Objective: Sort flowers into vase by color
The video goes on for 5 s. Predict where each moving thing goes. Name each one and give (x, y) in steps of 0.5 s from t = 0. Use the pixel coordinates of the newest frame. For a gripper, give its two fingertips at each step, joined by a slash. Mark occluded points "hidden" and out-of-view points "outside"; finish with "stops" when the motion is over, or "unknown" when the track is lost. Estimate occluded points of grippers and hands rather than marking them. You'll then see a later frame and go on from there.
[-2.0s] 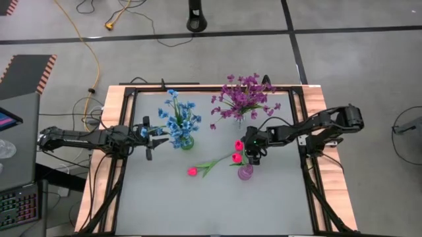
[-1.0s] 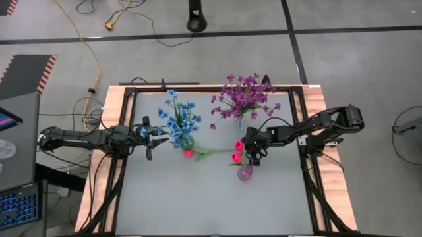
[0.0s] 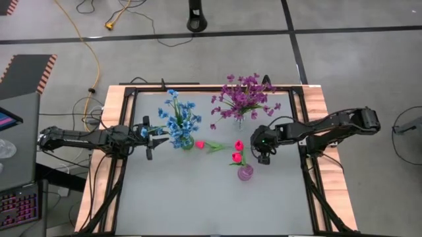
pink tulip with long green stem: (226, 146) (236, 153) (246, 161) (256, 169) (263, 178) (263, 180) (260, 181) (258, 179) (256, 178) stops
robot's right gripper: (253, 149)/(253, 149) (262, 161)/(262, 161) (271, 171)/(271, 171) (285, 190)/(285, 189) (287, 204)/(287, 204) (285, 208)/(286, 208) (273, 209)/(274, 209) (266, 206)/(266, 206) (265, 206)/(266, 206) (261, 200)/(263, 200) (254, 184)/(256, 182)

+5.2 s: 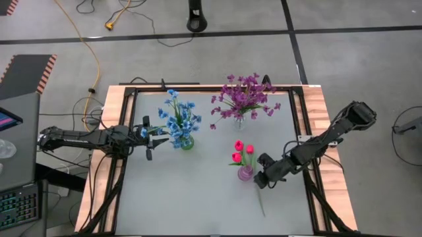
pink tulip with long green stem: (255, 177) (255, 177) (254, 178) (253, 178) (252, 178) (251, 178) (256, 168) (259, 159) (260, 149) (261, 143) (262, 140)
robot's right gripper: (254, 182)/(257, 180) (257, 179)/(259, 177) (253, 182)/(256, 180) (253, 182)/(255, 181) (254, 182)/(254, 182) (254, 183)/(254, 183) (259, 174)/(259, 174) (260, 165)/(260, 165) (259, 157)/(259, 157) (259, 153)/(259, 152) (259, 148)/(259, 148)

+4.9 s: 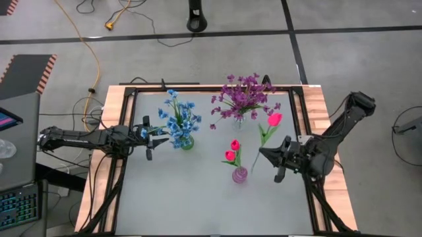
pink tulip with long green stem: (264, 140) (253, 144) (251, 149) (248, 153) (245, 157) stops
robot's left gripper: (168, 134)/(169, 139) (168, 134)/(169, 139) (168, 134)/(169, 139) (168, 134)/(169, 139) (168, 134)/(169, 139) (168, 134)/(169, 139) (166, 132)/(166, 136) (162, 133)/(162, 133) (162, 131)/(162, 131) stops
robot's right gripper: (260, 150)/(260, 149) (250, 152)/(250, 151) (249, 155)/(249, 154) (248, 155)/(248, 155) (248, 157)/(249, 152) (253, 160)/(255, 151) (263, 147)/(263, 144) (266, 141)/(266, 141) (261, 139)/(261, 139) (264, 138)/(264, 137) (264, 135)/(264, 135)

